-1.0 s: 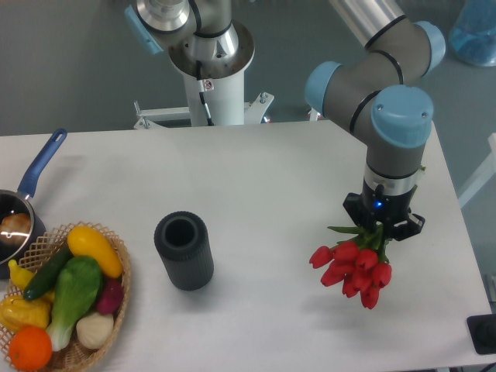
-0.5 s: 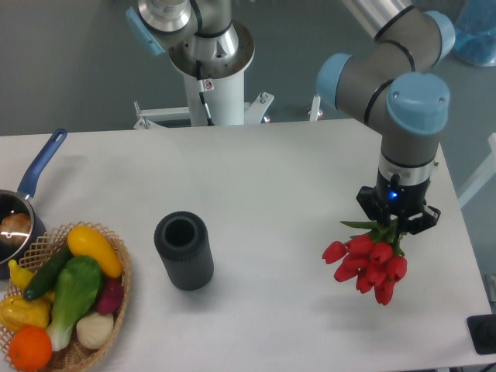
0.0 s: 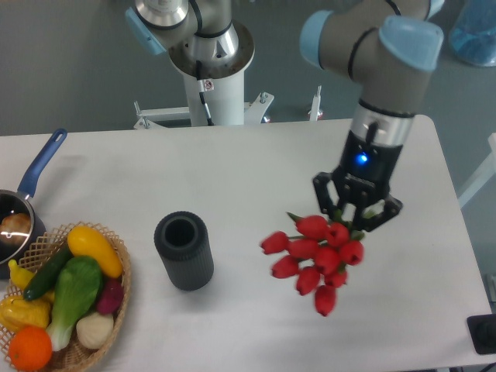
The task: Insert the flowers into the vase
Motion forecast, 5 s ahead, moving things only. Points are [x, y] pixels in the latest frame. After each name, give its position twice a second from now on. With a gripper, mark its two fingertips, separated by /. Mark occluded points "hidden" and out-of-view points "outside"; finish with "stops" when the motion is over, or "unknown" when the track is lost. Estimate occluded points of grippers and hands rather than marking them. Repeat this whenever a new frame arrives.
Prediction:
red tulip bouquet: [321, 254] [228, 222] [174, 183] [179, 140] [194, 140] [191, 154] [190, 169] [185, 184] [179, 199] [166, 208] [164, 216]
gripper: [335, 240]/[335, 240] [254, 229]/[250, 226] [181, 201]/[177, 197] [187, 164]/[181, 157] [194, 173]/[188, 165] [189, 182]/[183, 173] [191, 193]/[185, 185] [190, 215]/[183, 205] [184, 218]/[176, 207] [185, 229]/[169, 208] [188, 233]/[171, 209]

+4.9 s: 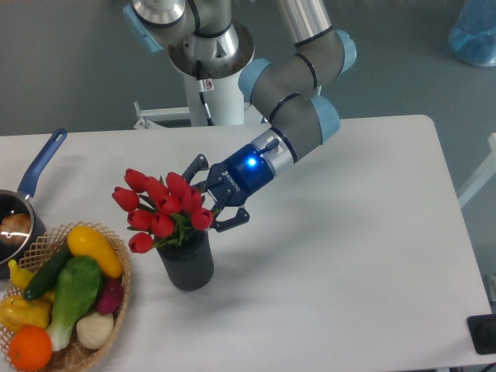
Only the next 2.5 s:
gripper: [187, 232]/[170, 208] [192, 237]/[174, 213] [208, 237]/[186, 210] [233, 236]/[200, 200] [260, 209]/[221, 178] [348, 197]/[302, 179]

